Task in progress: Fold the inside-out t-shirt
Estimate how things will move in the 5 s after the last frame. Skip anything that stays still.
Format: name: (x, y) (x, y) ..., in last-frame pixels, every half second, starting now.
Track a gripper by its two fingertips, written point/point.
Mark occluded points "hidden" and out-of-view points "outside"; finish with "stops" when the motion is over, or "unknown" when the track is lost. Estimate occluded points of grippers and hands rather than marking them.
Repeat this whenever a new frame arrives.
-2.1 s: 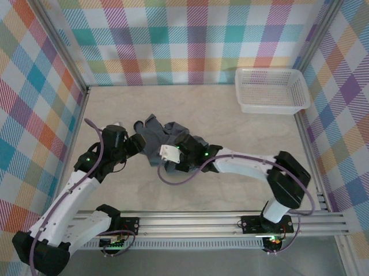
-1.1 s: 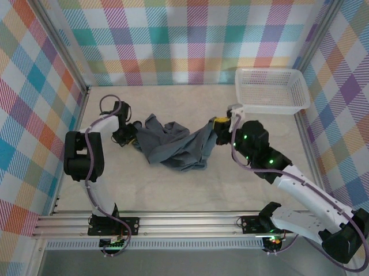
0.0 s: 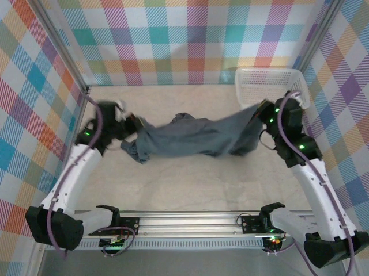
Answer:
grey t-shirt: (193, 137) (195, 145) (193, 145) (193, 144) (193, 143) (193, 143) (193, 143) (196, 138) (190, 81) (194, 95) (198, 109)
robot's left gripper: (140, 123)/(140, 123) (141, 144)/(149, 142) (154, 169)/(165, 170) (150, 152)/(150, 152) (141, 134)/(146, 134) (153, 139)/(159, 140) (148, 142)/(150, 143) (142, 123)/(142, 123) (64, 41)/(64, 41) (41, 36)/(41, 36) (67, 42)/(67, 41)
robot's right gripper: (266, 103)/(266, 104) (259, 119)/(259, 119) (256, 123)/(256, 124) (269, 114)/(269, 114) (266, 115)/(266, 115) (262, 119)/(262, 119) (262, 118)/(262, 118) (263, 108)/(263, 108) (318, 26)/(318, 26) outside outside

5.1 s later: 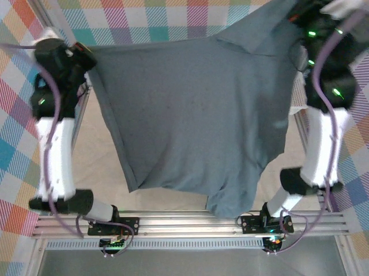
grey t-shirt: (199, 112) (187, 166) (187, 166) (187, 161) (185, 152) (183, 144) (183, 143) (184, 141) (185, 138) stops
robot's left gripper: (81, 49)/(82, 49) (107, 85)/(118, 75) (143, 137)/(143, 137) (135, 140)/(135, 140) (134, 115)/(134, 115) (124, 118)/(129, 114) (116, 166)/(124, 161) (121, 177)/(131, 175) (122, 169)/(124, 168) (120, 159)/(124, 157) (124, 169)/(132, 166)
robot's right gripper: outside (228, 53)/(241, 57) (227, 131)/(227, 131) (224, 144)/(224, 144) (213, 116)/(213, 116) (237, 136)/(239, 137) (234, 173)/(236, 175) (238, 162)/(238, 162) (252, 150)/(252, 150) (251, 152)/(251, 152) (249, 151)/(249, 151)

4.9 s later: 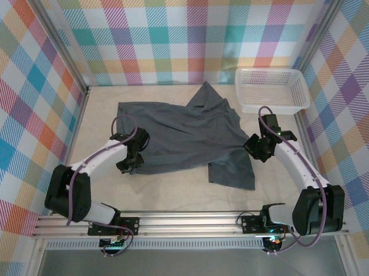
grey t-shirt: (186, 137) (186, 137) (185, 128) (178, 104) (184, 95) (182, 87) (187, 88) (179, 125) (183, 137) stops
robot's left gripper: (125, 169)/(131, 166) (127, 166)/(130, 164) (118, 121)/(118, 121) (92, 81)/(92, 81) (55, 47)/(55, 47) (87, 30)/(87, 30) (93, 73)/(93, 72) (118, 152)/(118, 151) (103, 153)/(113, 144) (129, 143)/(143, 138) (129, 142)/(143, 137)
robot's right gripper: (249, 151)/(249, 151) (249, 153)/(249, 153) (254, 124)/(254, 124) (271, 75)/(272, 75) (312, 31)/(312, 32) (264, 11)/(264, 12) (241, 64)/(241, 64) (232, 139)/(232, 139) (248, 139)/(260, 151) (253, 164)/(261, 172) (251, 165)/(256, 171)

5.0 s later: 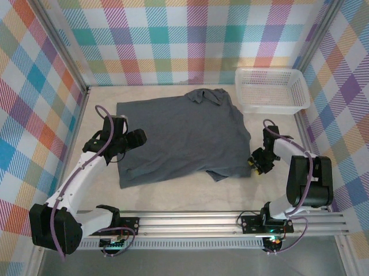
grey t-shirt: (182, 137) (183, 138) (186, 141) (186, 141) (186, 142) (186, 142) (186, 142) (186, 142) (186, 143) (189, 148) (187, 139)
robot's left gripper: (129, 142)/(143, 137) (128, 139)/(142, 135) (129, 139)/(143, 134) (134, 145)/(134, 145) (125, 143)/(125, 143) (117, 136)/(125, 130) (111, 169)/(120, 159) (117, 189)/(123, 183) (121, 186)/(122, 185) (112, 185)/(112, 185) (108, 158)/(108, 158)
robot's right gripper: (251, 165)/(255, 170) (263, 176)/(263, 176) (266, 168)/(271, 177) (247, 161)/(247, 161) (246, 167)/(246, 167) (248, 164)/(254, 169) (246, 171)/(246, 171) (251, 165)/(251, 165) (251, 166)/(251, 166) (257, 178)/(257, 178) (254, 149)/(254, 149)

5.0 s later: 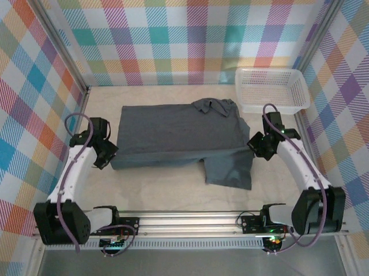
grey t-shirt: (187, 139) (187, 139) (187, 139) (186, 136) (185, 135) (185, 139) (184, 150) (186, 159) stops
robot's left gripper: (108, 159)/(108, 158) (110, 159)/(115, 155) (115, 143)/(125, 136) (122, 149)/(133, 143) (125, 148)/(137, 142) (133, 143)/(133, 143) (128, 169)/(128, 169) (122, 153)/(131, 146) (131, 151)/(141, 144) (130, 150)/(141, 144) (138, 153)/(150, 147)
robot's right gripper: (254, 149)/(254, 150) (247, 147)/(251, 150) (249, 172)/(256, 180) (240, 166)/(240, 166) (232, 108)/(237, 112) (242, 149)/(242, 149) (247, 167)/(248, 168) (226, 130)/(236, 134) (212, 132)/(214, 133) (204, 99)/(207, 100) (223, 133)/(230, 134)

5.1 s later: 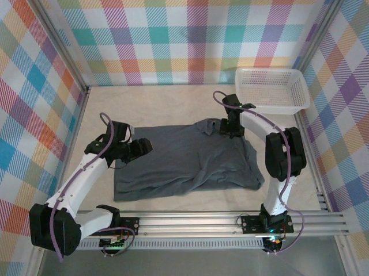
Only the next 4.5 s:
robot's right gripper: (224, 132)/(233, 134) (222, 131)/(234, 132) (223, 126)/(223, 126) (223, 97)/(233, 102) (239, 121)/(244, 122) (232, 123)/(241, 125) (234, 120)/(237, 121) (230, 118)/(238, 119) (208, 127)/(217, 129) (200, 99)/(207, 102)

